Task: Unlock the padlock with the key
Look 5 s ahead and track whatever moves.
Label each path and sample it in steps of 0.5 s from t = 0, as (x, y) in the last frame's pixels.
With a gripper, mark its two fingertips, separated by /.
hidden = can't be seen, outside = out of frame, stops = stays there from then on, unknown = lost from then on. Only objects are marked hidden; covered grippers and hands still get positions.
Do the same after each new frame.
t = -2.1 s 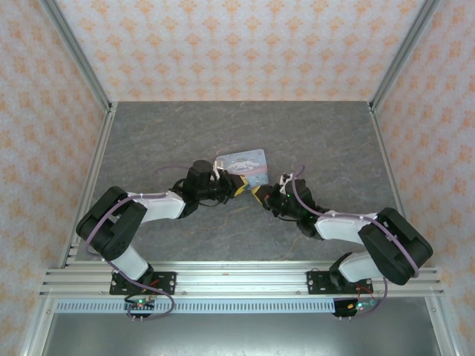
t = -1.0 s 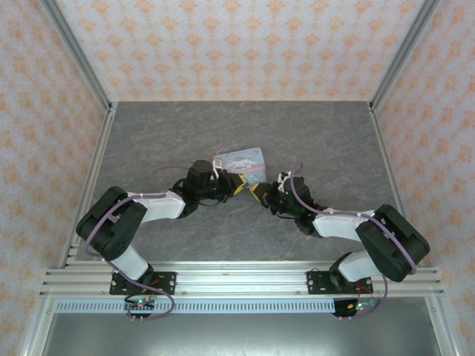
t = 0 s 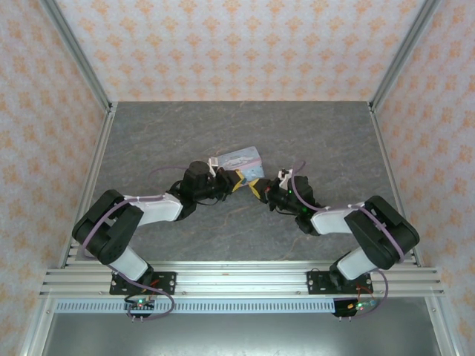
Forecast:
small silver key: (247, 183) (246, 182) (245, 180) (243, 179) (246, 177) (246, 177) (246, 179) (248, 186) (256, 185) (256, 186) (251, 178)
robot's left gripper: (243, 180)/(243, 179) (241, 178)/(241, 177) (241, 178)/(241, 177) (238, 175)/(239, 174) (240, 177)/(240, 176) (240, 179)/(241, 178) (242, 180)/(242, 179) (245, 180)/(246, 179) (238, 188)/(239, 187) (231, 196)/(242, 184) (235, 183)/(239, 176)

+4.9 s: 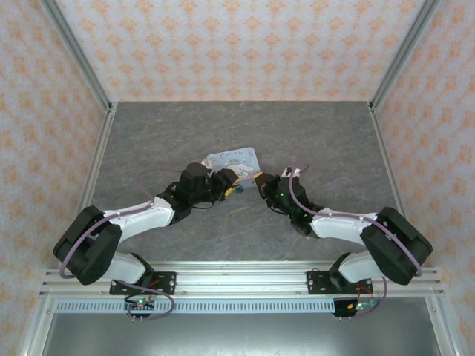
small silver key: (252, 178) (248, 177) (248, 176) (248, 176) (249, 171) (251, 167) (252, 164) (253, 163) (253, 164) (256, 165) (258, 162)
robot's left gripper: (234, 185)/(238, 177) (240, 181)/(242, 176) (243, 183)/(245, 179) (246, 178)/(246, 178) (239, 165)/(239, 165) (247, 161)/(247, 161) (250, 162)/(250, 162) (251, 163)/(251, 163) (250, 164)/(250, 164) (242, 162)/(247, 156) (227, 188)/(241, 184)
robot's right gripper: (256, 176)/(256, 176) (251, 175)/(251, 175) (250, 174)/(250, 174) (251, 174)/(251, 174) (271, 159)/(273, 166) (258, 145)/(261, 150) (253, 154)/(255, 158) (254, 162)/(255, 163) (255, 164)/(255, 164) (259, 168)/(259, 168) (264, 158)/(264, 158)

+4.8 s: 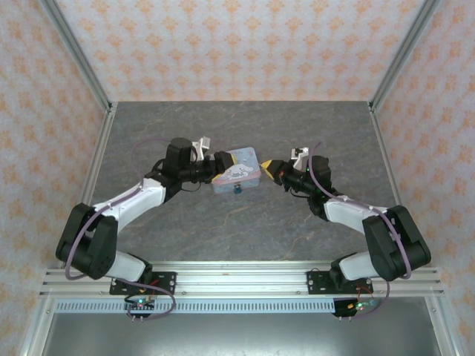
small teal padlock: (237, 189) (237, 189) (237, 189) (238, 186) (239, 183) (240, 180) (240, 179) (239, 179) (237, 179) stops
small silver key: (260, 165) (254, 158) (251, 163) (251, 162) (251, 162) (251, 162) (251, 162) (251, 167) (250, 173) (249, 180) (246, 188)
robot's left gripper: (225, 170)/(236, 162) (225, 199)/(237, 197) (229, 195)/(240, 196) (233, 188)/(243, 189) (239, 184)/(248, 183) (241, 182)/(249, 179) (242, 184)/(247, 179) (242, 181)/(246, 178) (242, 181)/(242, 180) (236, 180)/(237, 179) (235, 178)/(236, 177)
robot's right gripper: (264, 165)/(264, 165) (256, 159)/(256, 159) (253, 163)/(253, 163) (253, 162)/(253, 162) (253, 162)/(253, 162) (253, 162)/(253, 162) (253, 162)/(253, 162) (253, 162)/(253, 162) (253, 162)/(253, 162) (254, 173)/(254, 173) (249, 196)/(249, 196)

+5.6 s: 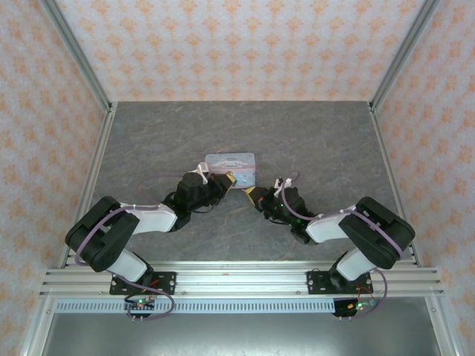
small silver key: (243, 191) (241, 187) (240, 186) (238, 185) (237, 185) (236, 184) (236, 183) (235, 182) (238, 186) (241, 191) (240, 190)
robot's right gripper: (248, 191)/(248, 191) (245, 187)/(245, 187) (243, 186)/(243, 186) (242, 185)/(242, 185) (242, 185)/(242, 185) (240, 185)/(240, 185) (239, 183)/(239, 183) (237, 180)/(237, 180) (239, 181)/(239, 183) (250, 180)/(253, 188) (245, 189)/(248, 194)

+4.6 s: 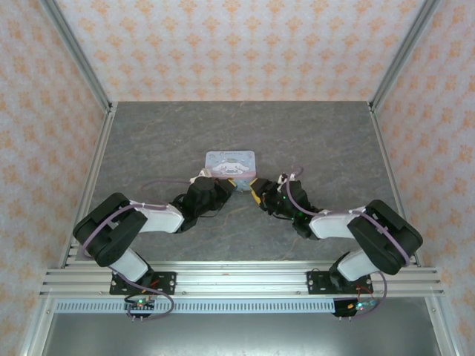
small teal padlock: (235, 186) (235, 186) (234, 185) (234, 184) (235, 187) (235, 190) (237, 189) (237, 190) (237, 190) (236, 193) (235, 196)
small silver key: (240, 191) (239, 190) (238, 189) (238, 188) (239, 192) (239, 195) (240, 196) (241, 196) (241, 196) (242, 197) (240, 201)
robot's left gripper: (233, 186)/(234, 185) (234, 186)/(234, 186) (233, 185)/(233, 184) (231, 183)/(232, 182) (236, 188)/(236, 187) (235, 189)/(235, 189) (238, 189)/(239, 188) (239, 189)/(240, 188) (238, 188)/(239, 187) (236, 192)/(237, 191) (228, 200)/(239, 190)
robot's right gripper: (250, 184)/(253, 190) (244, 189)/(246, 194) (239, 187)/(239, 187) (237, 184)/(237, 184) (241, 184)/(244, 192) (249, 195)/(257, 198) (246, 202)/(256, 198) (244, 199)/(253, 195) (244, 194)/(244, 194) (250, 199)/(262, 197) (241, 195)/(252, 199)

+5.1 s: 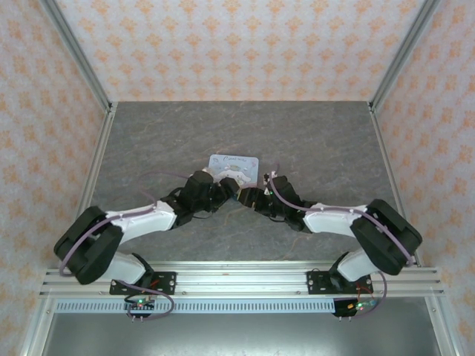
blue and pink cartoon tin box: (233, 176) (231, 169) (230, 166) (230, 166) (231, 167) (232, 169) (234, 170) (236, 170) (238, 169) (241, 166) (242, 161)
small teal padlock: (235, 196) (236, 191) (236, 190) (236, 190) (238, 190) (241, 189) (244, 189) (246, 187) (248, 186) (251, 180) (254, 173)
small silver key: (239, 201) (238, 199) (237, 198) (237, 198) (239, 199) (241, 200) (243, 201) (243, 200) (242, 198) (246, 191) (251, 182)
robot's left gripper: (226, 198)/(237, 187) (209, 174)/(224, 163) (201, 167)/(218, 157) (200, 167)/(217, 157) (199, 167)/(216, 157) (197, 166)/(214, 157) (205, 169)/(225, 167) (204, 175)/(224, 175) (210, 174)/(225, 175) (216, 172)/(223, 172) (221, 169)/(224, 169)
robot's right gripper: (240, 195)/(250, 200) (241, 167)/(251, 173) (236, 189)/(245, 191) (231, 193)/(241, 194) (233, 191)/(241, 191) (236, 190)/(236, 190) (244, 193)/(244, 193) (246, 192)/(246, 192) (248, 190)/(248, 190) (254, 183)/(254, 183) (258, 176)/(258, 176)

